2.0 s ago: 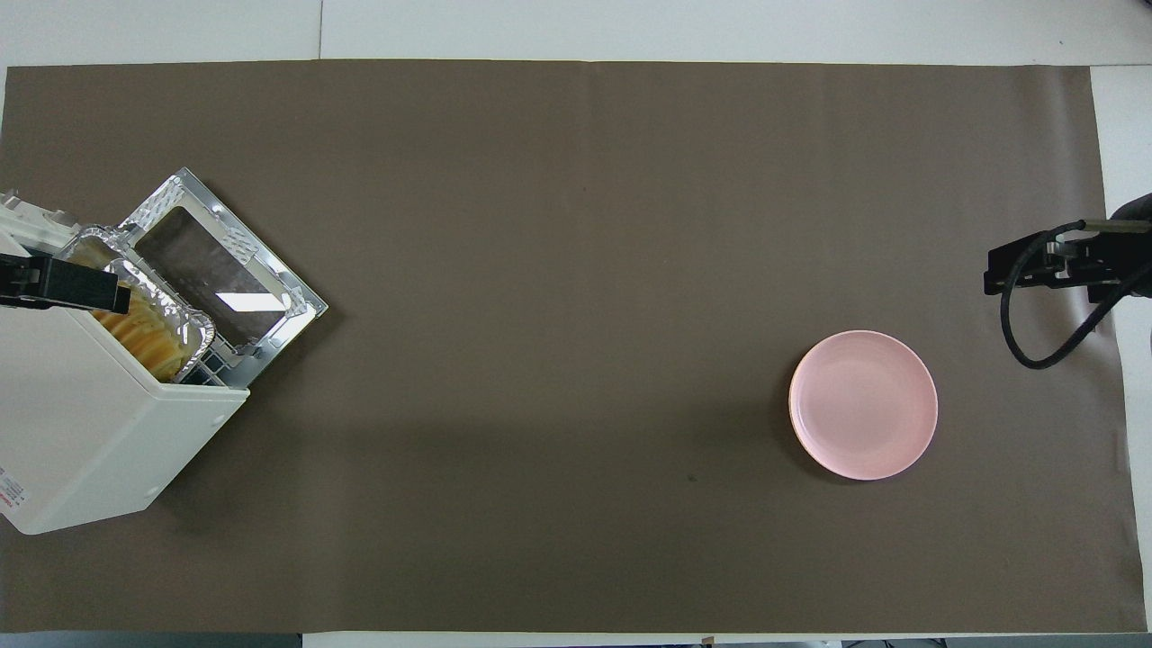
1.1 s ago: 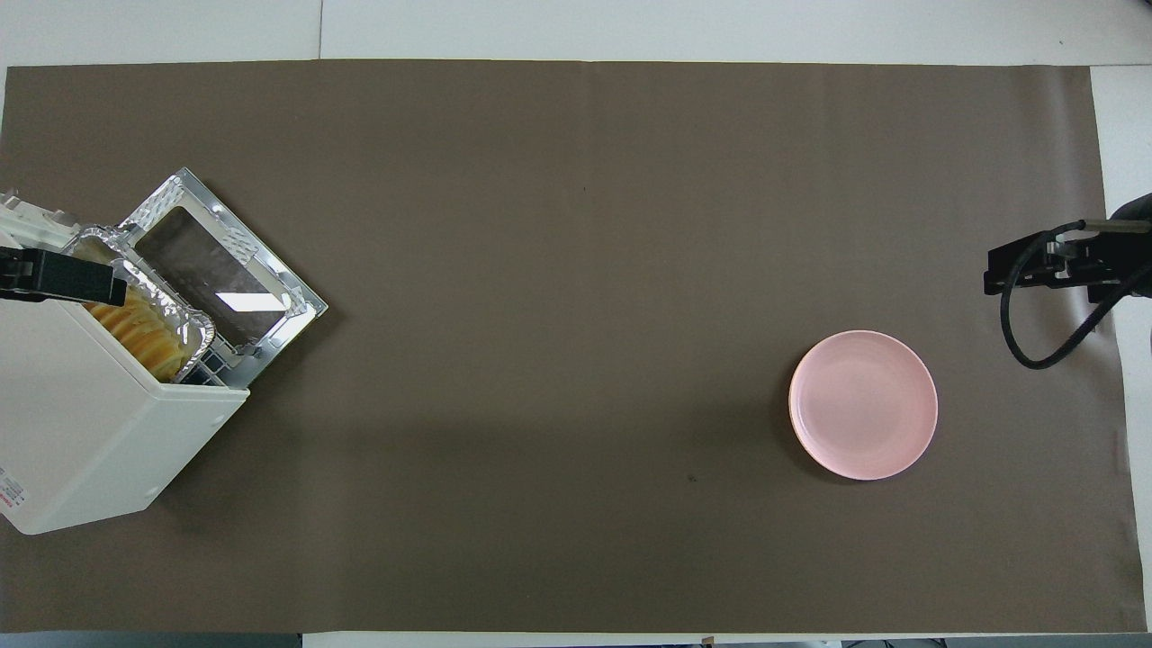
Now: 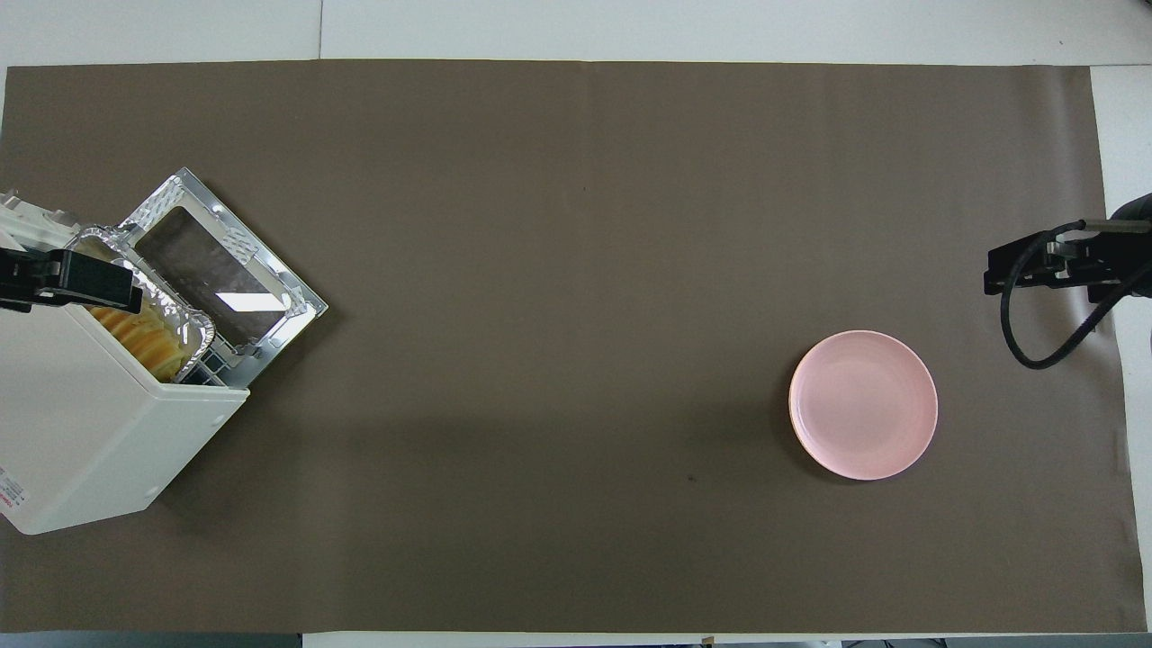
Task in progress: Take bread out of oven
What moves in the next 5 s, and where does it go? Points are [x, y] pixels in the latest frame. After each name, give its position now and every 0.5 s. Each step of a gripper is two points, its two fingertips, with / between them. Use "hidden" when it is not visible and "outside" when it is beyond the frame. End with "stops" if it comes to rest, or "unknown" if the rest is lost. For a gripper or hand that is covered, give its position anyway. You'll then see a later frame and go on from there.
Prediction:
foil tray: [130, 310] [130, 310] [130, 310] [130, 310] [130, 310] [130, 310] [130, 310] [130, 310] [130, 310] [134, 307] [149, 295]
golden ridged bread: [131, 324] [131, 324] [131, 324] [131, 324] [131, 324] [131, 324] [131, 324] [131, 324] [131, 324] [136, 321] [153, 301]
robot's left gripper: [127, 298]/[23, 299] [179, 232]/[78, 243] [196, 189]/[107, 216] [187, 196]/[115, 238] [188, 226]/[121, 270] [204, 243]/[142, 287] [212, 251]/[151, 296] [213, 251]/[154, 295] [207, 256]/[155, 296] [190, 265]/[158, 290] [176, 274]/[175, 275]

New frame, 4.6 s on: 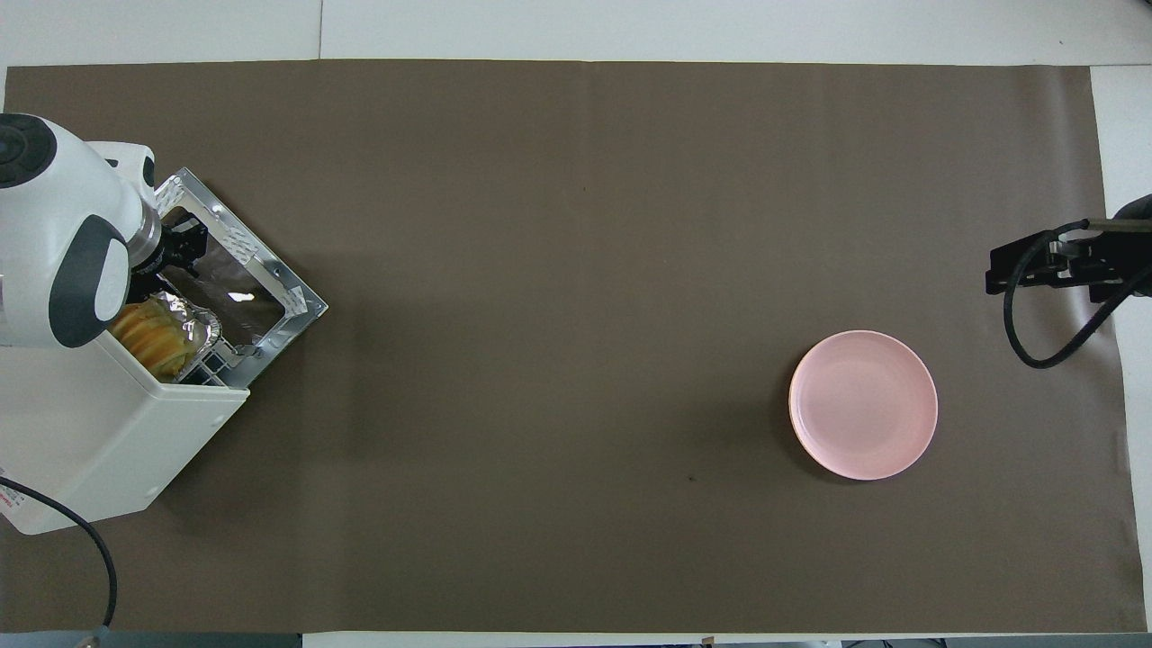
foil tray: [135, 306] [152, 293] [199, 274] [342, 245] [490, 235] [525, 240] [585, 280] [598, 312] [610, 331] stops
golden ridged bread: [137, 320] [156, 297] [204, 272] [346, 245] [488, 235] [522, 240] [583, 282] [594, 316] [605, 333] stops
robot's left gripper: [186, 269]/[164, 286] [177, 269]/[175, 270] [232, 216]/[231, 217] [402, 205]/[401, 206] [539, 221]/[538, 221] [561, 219]/[560, 219] [633, 282]/[632, 282] [641, 315]/[640, 315] [658, 318]/[644, 318] [674, 268]/[609, 275] [575, 191]/[495, 204]
robot's right gripper: [1092, 290]/[995, 283] [1092, 290]/[995, 283] [1092, 290]/[995, 283] [1091, 291]/[994, 284] [1086, 300]/[989, 293] [1086, 305]/[990, 298] [1091, 309]/[995, 301] [1093, 312]/[999, 303] [1087, 314]/[994, 307] [1080, 302]/[988, 296] [1027, 294]/[938, 291]

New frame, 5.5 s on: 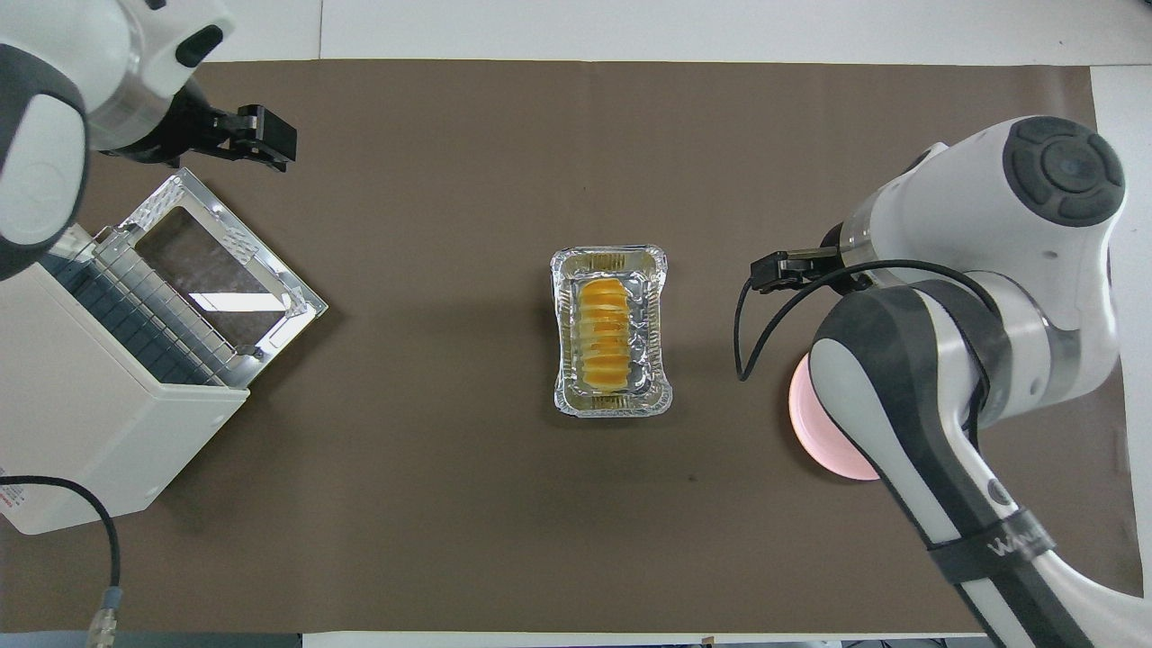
foil tray: [610, 331] [610, 331] [610, 331] [612, 331] [639, 307] [769, 233] [865, 217] [871, 241] [866, 254] stops
golden ridged bread: [605, 333] [605, 333] [605, 333] [607, 333] [633, 311] [756, 241] [846, 227] [855, 250] [850, 261] stops
robot's left gripper: [271, 158]/[171, 155] [116, 237]/[9, 235] [73, 275]/outside [113, 291]/[12, 291] [131, 289]/[31, 287] [172, 281]/[72, 280] [154, 279]/[54, 281] stops
robot's right gripper: [838, 281]/[764, 282] [736, 302]/[668, 304] [698, 322]/[637, 322] [683, 337]/[640, 335] [663, 327]/[662, 326] [822, 236]/[821, 236] [939, 231]/[937, 231] [907, 254]/[906, 254] [905, 264]/[898, 264] [930, 235]/[875, 234] [899, 258]/[840, 257]

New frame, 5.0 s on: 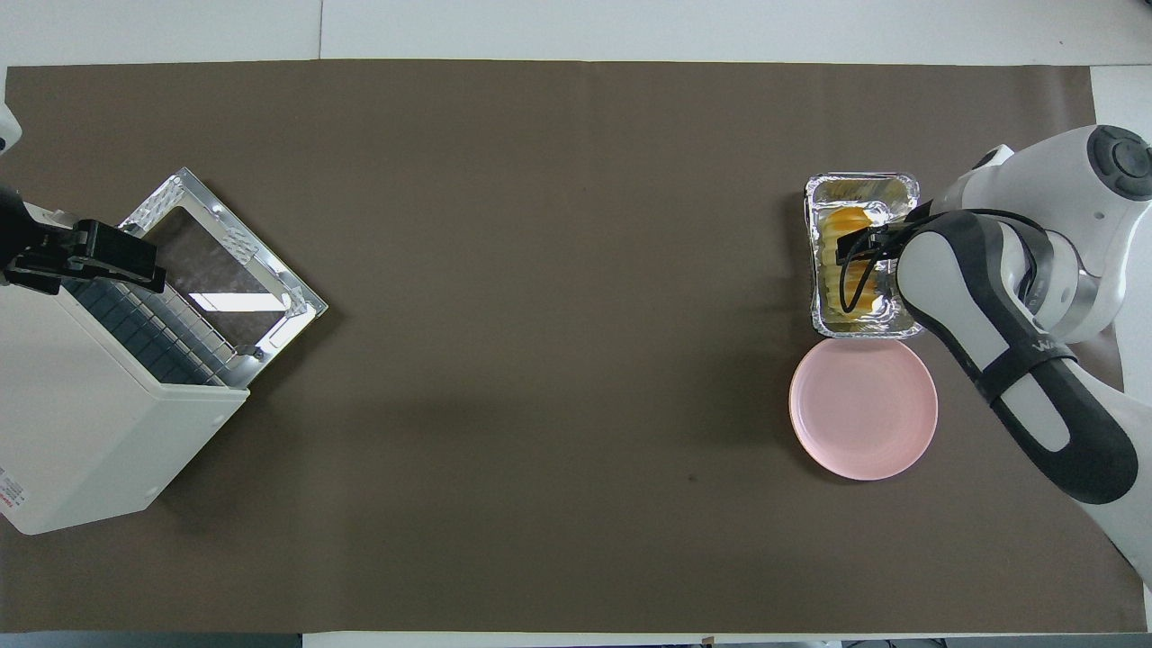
golden ridged bread: [850, 261] [850, 261] [855, 258] [877, 268] [885, 335] [867, 403] stops
robot's right gripper: [899, 257]/[840, 257] [888, 271]/[832, 270] [863, 271]/[847, 271] [882, 266]/[875, 266] [896, 352]/[888, 352] [869, 425]/[862, 425] [861, 423]/[854, 423] [866, 414]/[859, 415] [882, 408]/[850, 409] [931, 362]/[864, 366] [1029, 330]/[947, 339]

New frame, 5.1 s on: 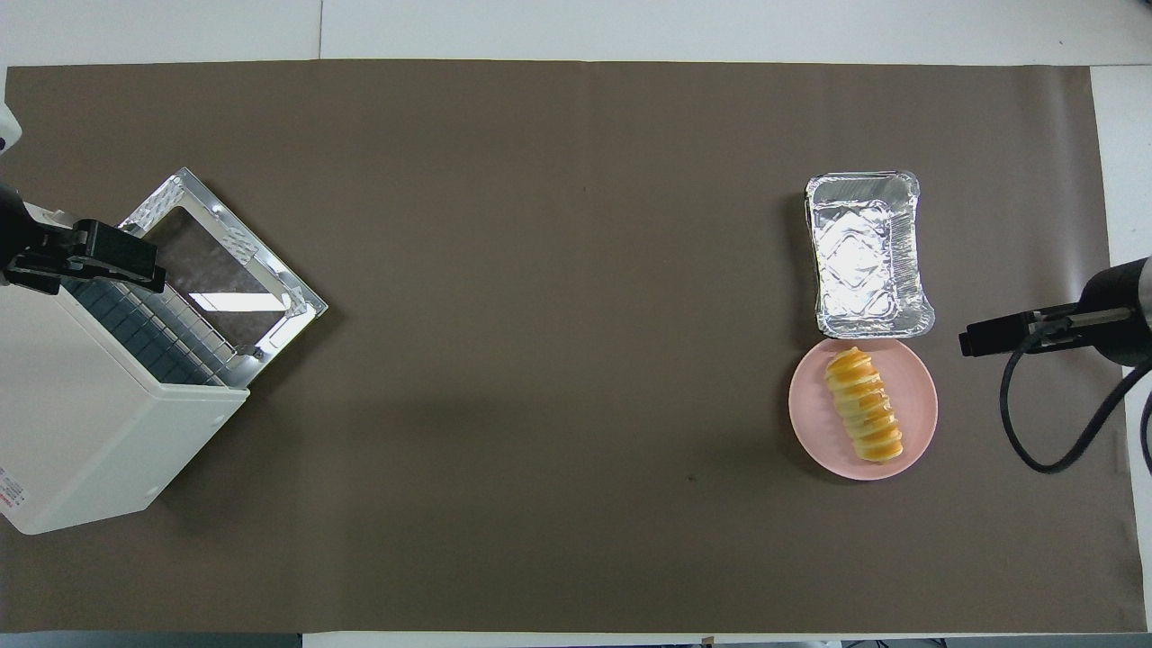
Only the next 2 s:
robot's right gripper: [1058, 334]/[971, 344] [1117, 311]/[1020, 323] [1109, 284]/[1012, 292] [1121, 285]/[1023, 292] [1131, 298]/[1032, 293]

